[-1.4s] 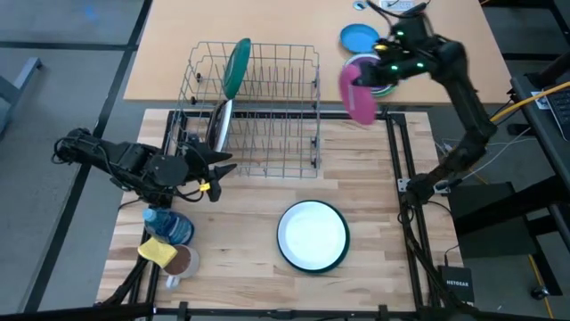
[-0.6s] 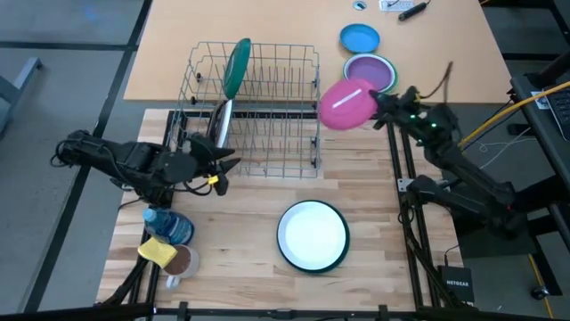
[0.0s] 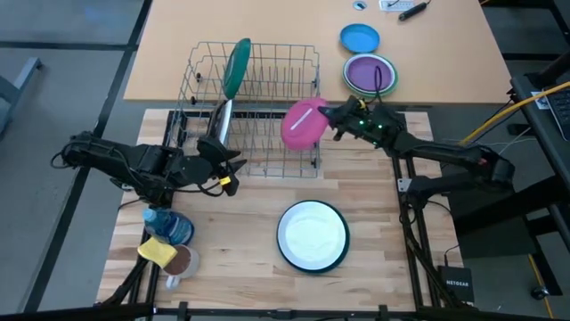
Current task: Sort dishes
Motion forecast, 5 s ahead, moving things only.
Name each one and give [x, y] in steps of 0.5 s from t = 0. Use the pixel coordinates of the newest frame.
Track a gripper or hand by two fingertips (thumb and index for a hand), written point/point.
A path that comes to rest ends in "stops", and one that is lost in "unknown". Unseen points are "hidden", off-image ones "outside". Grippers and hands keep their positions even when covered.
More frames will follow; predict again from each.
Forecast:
pink plate: [305, 123] [303, 126] [301, 129] [297, 132] [293, 132] stops
robot's left gripper: [242, 153]/[247, 160] [242, 154]/[247, 160] [242, 154]/[247, 161] [242, 154]/[247, 161] [242, 154]/[247, 161] [251, 165]/[256, 172] [279, 182]/[282, 191] [288, 195]/[291, 204] [289, 204]/[292, 212] [289, 210]/[292, 218] [289, 210]/[291, 218]
robot's right gripper: [320, 106]/[320, 107] [312, 114]/[312, 114] [312, 112]/[313, 115] [309, 120]/[310, 123] [308, 126]/[309, 131] [313, 123]/[313, 126] [320, 155]/[319, 156] [324, 200]/[326, 200] [342, 215]/[347, 214] [343, 225]/[348, 223] [340, 229]/[345, 227]

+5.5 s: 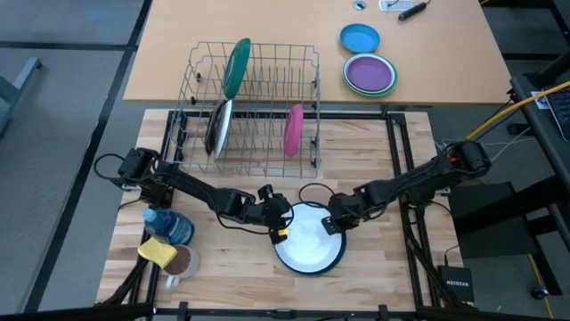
white plate: [308, 238] [300, 244] [296, 246] [291, 245] [287, 228] [286, 207] [286, 156] [278, 121] [268, 117] [263, 121] [264, 121]
dark green plate: [310, 238] [301, 244] [297, 246] [293, 247] stops
human hand: outside outside outside outside outside outside outside outside [310, 309]/[305, 319] [305, 303]/[293, 318] [298, 301]/[281, 318]
robot's left gripper: [289, 210]/[291, 218] [289, 210]/[291, 218] [290, 209]/[293, 216] [289, 198]/[291, 206] [278, 182]/[279, 191] [249, 168]/[247, 178] [240, 167]/[238, 178] [240, 167]/[238, 178] stops
robot's right gripper: [332, 232]/[337, 230] [327, 235]/[328, 235] [318, 235]/[318, 235] [313, 233]/[313, 233] [307, 216]/[307, 215] [306, 183]/[306, 182] [307, 133]/[307, 133] [298, 92]/[298, 92] [276, 95]/[276, 95] [270, 99]/[270, 99] [269, 105]/[269, 104]

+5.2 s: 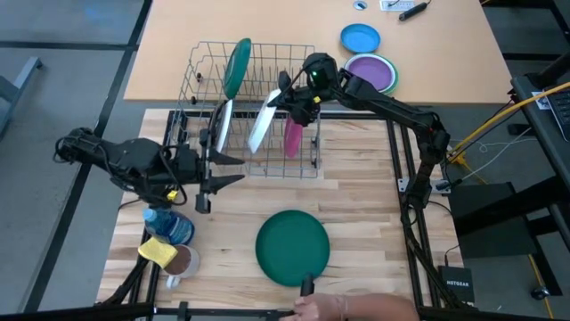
human hand: [296, 301]/[280, 319] [293, 300]/[278, 318] [290, 301]/[279, 319] [287, 303]/[281, 319] [282, 301]/[276, 319] [276, 295]/[266, 317] [278, 290]/[262, 313] [285, 304]/[277, 313] outside outside outside
robot's left gripper: [244, 163]/[244, 175] [254, 157]/[255, 168] [261, 161]/[262, 173] [262, 159]/[263, 170] [262, 148]/[264, 159] [262, 147]/[264, 158] [262, 147]/[264, 158] [262, 148]/[264, 158] [262, 154]/[264, 165] [262, 159]/[263, 170] [261, 164]/[263, 171]
robot's right gripper: [269, 105]/[269, 105] [271, 112]/[270, 112] [270, 114]/[269, 114] [270, 113]/[270, 113] [273, 116]/[273, 116] [268, 123]/[268, 123] [268, 118]/[263, 115] [269, 117]/[263, 113] [268, 114]/[262, 110] [282, 102]/[279, 95] [320, 140]/[320, 131]

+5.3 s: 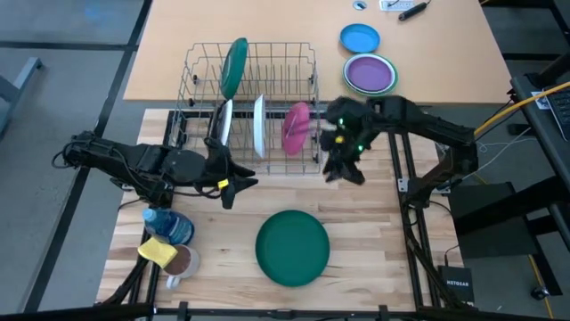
dark green plate: [292, 248] [292, 248] [292, 248] [292, 248] [292, 248] [295, 252] [296, 254] [292, 231] [291, 183] [290, 125] [288, 87]
robot's left gripper: [256, 174]/[258, 180] [252, 180]/[255, 186] [250, 189]/[253, 195] [250, 190]/[252, 197] [250, 190]/[252, 197] [250, 190]/[252, 197] [250, 190]/[252, 197] [256, 187]/[257, 195] [249, 171]/[248, 179] [235, 153]/[231, 159] [229, 127]/[220, 123]
robot's right gripper: [325, 181]/[323, 173] [337, 214]/[336, 206] [331, 225]/[334, 218] [319, 228]/[322, 222] [319, 228]/[322, 222] [318, 231]/[321, 226] [310, 226]/[310, 226] [301, 200]/[301, 200] [303, 150]/[303, 150] [323, 86]/[323, 86] [321, 57]/[321, 57]

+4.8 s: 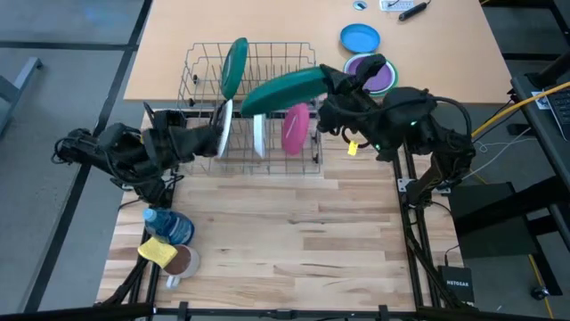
dark green plate: [289, 90] [286, 81] [284, 79] [277, 78] [268, 80] [263, 80] [258, 78] [250, 67] [234, 47] [252, 49] [255, 52]
robot's left gripper: [222, 130]/[213, 130] [242, 122]/[235, 116] [240, 103]/[231, 98] [237, 89]/[229, 85] [230, 85]/[229, 85] [229, 85]/[228, 85] [230, 86]/[230, 86] [230, 77]/[230, 77] [229, 68]/[229, 68] [248, 92]/[248, 92] [249, 102]/[249, 102]
robot's right gripper: [322, 66]/[322, 66] [317, 56]/[317, 56] [316, 56]/[316, 56] [298, 69]/[298, 68] [295, 72]/[295, 71] [294, 76]/[296, 71] [299, 75]/[310, 61] [298, 83]/[311, 72] [321, 64]/[333, 55] [332, 43]/[334, 41] [314, 45]/[309, 45]

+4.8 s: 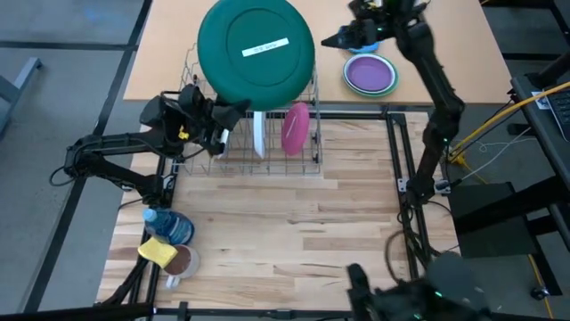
dark green plate: [256, 53] [253, 52] [251, 51] [251, 51] [252, 52] [257, 49] [264, 39] [280, 8] [295, 14] [296, 32] [291, 48]
human hand: outside outside outside outside outside outside outside outside [368, 300]/[374, 287] [345, 295]/[355, 282] [321, 288]/[335, 276]
robot's left gripper: [249, 100]/[249, 101] [248, 102]/[247, 102] [246, 101]/[246, 101] [247, 101]/[247, 101] [247, 101]/[247, 101] [249, 103]/[249, 103] [248, 90]/[248, 97] [254, 88]/[254, 99] [265, 100]/[266, 110] stops
robot's right gripper: [327, 42]/[323, 43] [312, 58]/[304, 56] [310, 63]/[301, 61] [315, 68]/[304, 65] [314, 66]/[302, 60] [305, 70]/[298, 66] [309, 65]/[308, 64] [311, 35]/[310, 35] [312, 13]/[312, 13] [299, 50]/[300, 50] [287, 62]/[287, 62]

